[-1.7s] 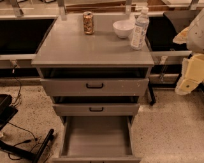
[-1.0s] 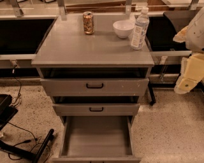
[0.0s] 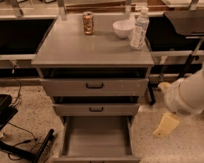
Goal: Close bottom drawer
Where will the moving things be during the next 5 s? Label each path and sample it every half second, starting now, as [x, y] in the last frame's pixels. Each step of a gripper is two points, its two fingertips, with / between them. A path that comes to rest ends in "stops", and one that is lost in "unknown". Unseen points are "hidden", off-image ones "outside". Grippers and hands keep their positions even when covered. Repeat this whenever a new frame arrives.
robot gripper with yellow fingers: [159, 85]/[155, 135] [152, 108]/[145, 151] [147, 122]/[138, 161] [144, 125]/[135, 162] [139, 136]/[131, 162] [136, 146]/[129, 162] outside outside outside outside outside

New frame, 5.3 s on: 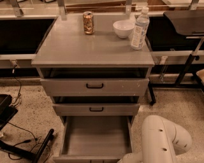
gray drawer with black handle: [97, 139] [97, 136] [97, 133] [97, 130] [97, 127] [97, 126] [97, 124] [97, 122] [97, 121] [97, 119] [97, 116]
robot gripper with yellow fingers: outside outside [116, 153]/[109, 162] [113, 147]/[106, 156] [111, 143]/[104, 151] [111, 141]/[104, 149] [111, 139]/[104, 146] [111, 137]/[104, 144] [112, 135]/[105, 142] [112, 132]/[106, 139] [113, 128]/[107, 135]

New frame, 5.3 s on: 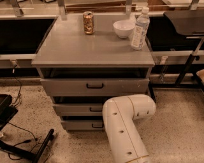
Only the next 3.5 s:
robot gripper with yellow fingers: [113, 126]/[108, 133] [113, 126]/[108, 133] [113, 126]/[106, 137] [113, 126]/[106, 139] [114, 123]/[107, 136] [115, 120]/[109, 133] [120, 115]/[114, 129] [125, 111]/[119, 126]

